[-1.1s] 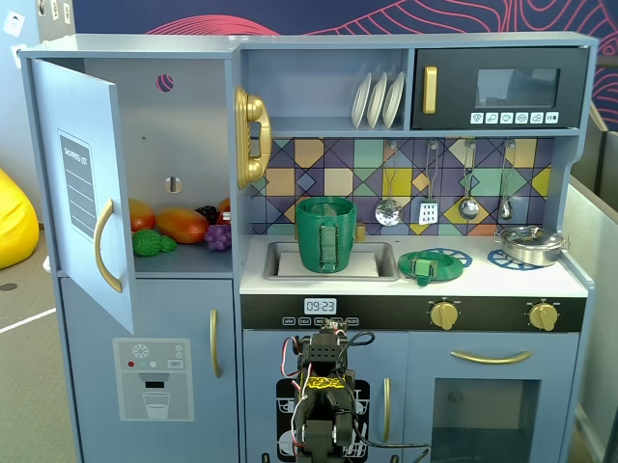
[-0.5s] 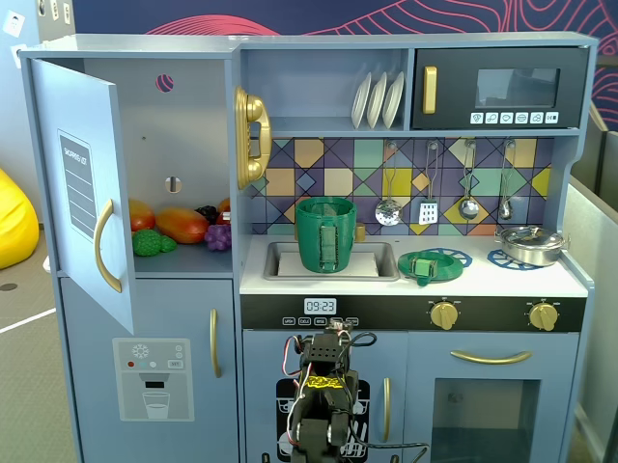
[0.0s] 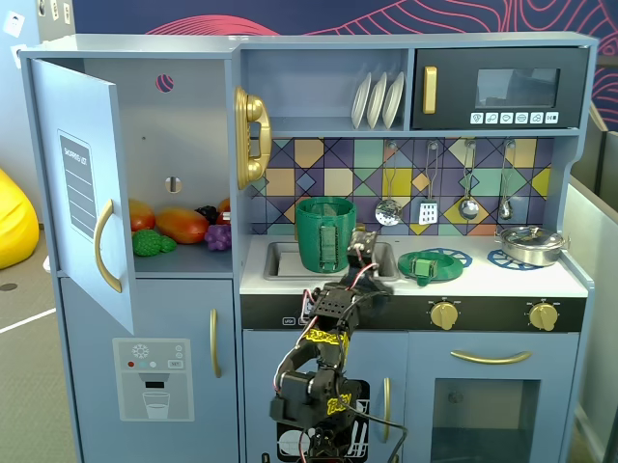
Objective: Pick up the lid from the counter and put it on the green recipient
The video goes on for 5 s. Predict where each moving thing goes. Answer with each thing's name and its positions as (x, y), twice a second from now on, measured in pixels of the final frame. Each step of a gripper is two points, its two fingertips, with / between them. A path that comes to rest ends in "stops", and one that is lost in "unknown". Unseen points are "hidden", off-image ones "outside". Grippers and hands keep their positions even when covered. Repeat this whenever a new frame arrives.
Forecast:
green round lid: (431, 266) (431, 266) (431, 266) (431, 266) (429, 266) (405, 214) (359, 192) (328, 191) (325, 200) (326, 205) (326, 205)
black robot gripper: (382, 287)/(365, 284) (416, 271)/(388, 268) (437, 267)/(410, 263) (436, 268)/(415, 265) (431, 268)/(413, 265) (411, 215)/(393, 212) (369, 195)/(350, 194) (341, 193)/(323, 192) (340, 200)/(320, 199) (343, 200)/(318, 199) (346, 189)/(315, 189)

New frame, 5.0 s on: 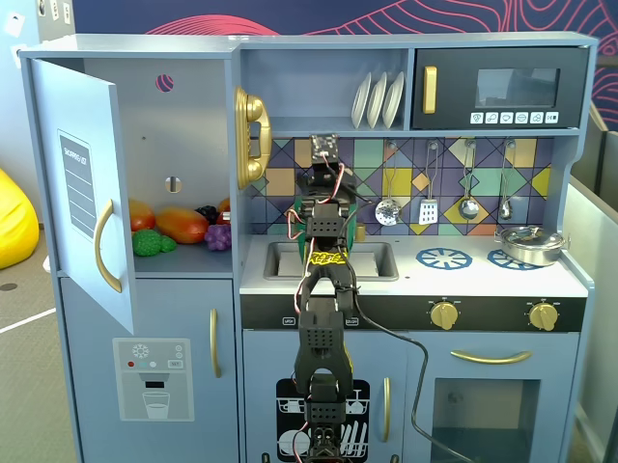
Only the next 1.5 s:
black robot gripper: (346, 189)/(315, 189) (340, 231)/(321, 231) (332, 319)/(324, 319) (330, 335)/(324, 335)

